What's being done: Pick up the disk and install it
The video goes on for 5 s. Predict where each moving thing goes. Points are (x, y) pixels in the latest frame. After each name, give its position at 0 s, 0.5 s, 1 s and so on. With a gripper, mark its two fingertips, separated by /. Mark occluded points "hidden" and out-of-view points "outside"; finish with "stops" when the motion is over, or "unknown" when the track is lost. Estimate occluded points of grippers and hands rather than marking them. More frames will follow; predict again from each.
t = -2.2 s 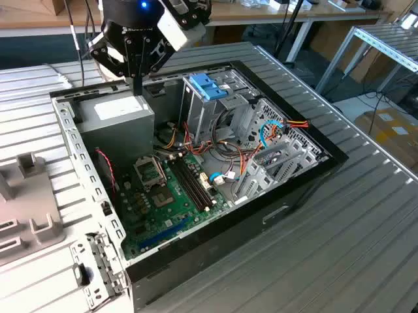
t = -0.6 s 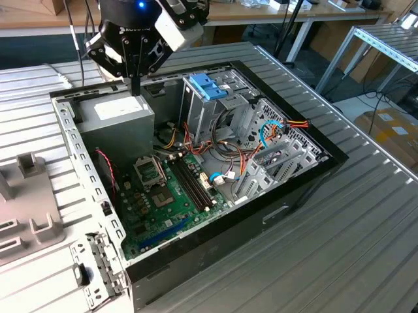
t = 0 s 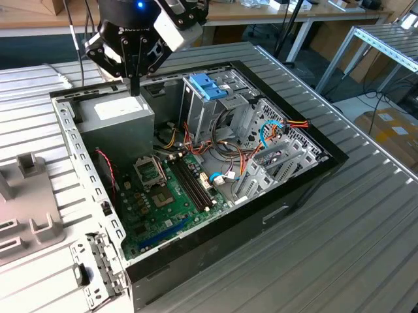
gripper: (136, 95)/(136, 95) (135, 95)/(135, 95) (134, 95)/(133, 95) (133, 95)/(133, 96) (132, 96)/(132, 96) (131, 96)/(131, 96) (130, 96)/(130, 96) (130, 96)/(129, 96) (129, 96)/(128, 96) (127, 97)/(127, 97) (125, 97)/(125, 97)

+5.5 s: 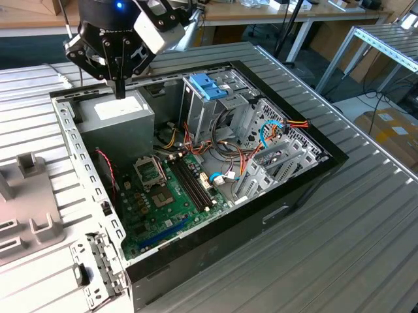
gripper: (122, 98)/(122, 98) (119, 98)/(119, 98) (117, 99)/(116, 99) (115, 99)/(115, 99) (113, 100)/(113, 100) (112, 100)/(111, 100) (110, 100)/(109, 101) (107, 101)/(106, 101) (105, 102)/(104, 102) (102, 102)/(102, 102) (100, 103)/(99, 103)

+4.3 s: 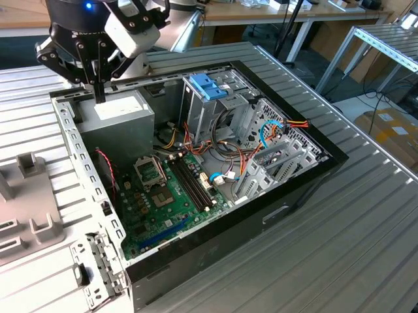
gripper: (103, 102)/(102, 102) (101, 102)/(100, 102) (98, 103)/(98, 103) (96, 103)/(96, 103) (94, 104)/(94, 104) (92, 104)/(92, 104) (90, 105)/(89, 105) (86, 106)/(86, 106) (84, 106)/(84, 106) (82, 107)/(81, 107) (80, 107)/(79, 107)

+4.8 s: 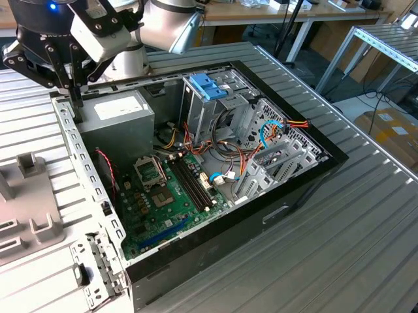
gripper: (80, 107)/(80, 107) (79, 107)/(78, 107) (76, 108)/(76, 108) (74, 108)/(74, 108) (71, 109)/(70, 109) (68, 110)/(68, 110) (65, 110)/(65, 110) (62, 111)/(62, 111) (59, 112)/(58, 112) (54, 113)/(54, 113) (51, 113)/(51, 113)

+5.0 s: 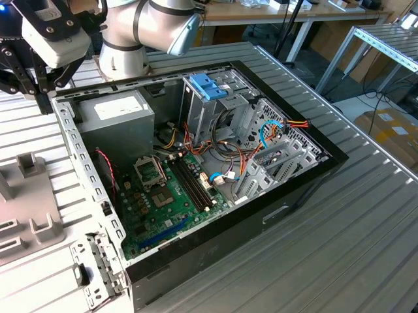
gripper: (51, 113)/(51, 113) (48, 114)/(48, 114) (45, 115)/(45, 115) (41, 115)/(41, 116) (38, 116)/(37, 116) (35, 117)/(34, 117) (31, 118)/(30, 118) (28, 119)/(28, 119) (25, 119)/(24, 119) (21, 120)/(20, 120) (18, 121)/(17, 121)

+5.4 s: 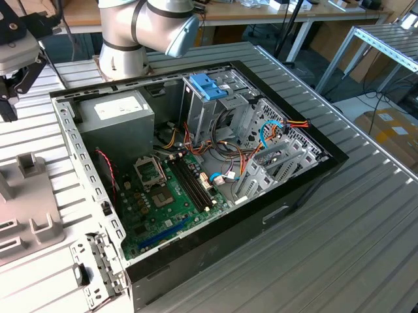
gripper: (15, 121)/(15, 121) (11, 122)/(10, 123) (7, 123)/(7, 123) (4, 124)/(3, 124) (1, 125)/(0, 125) outside outside outside outside outside outside

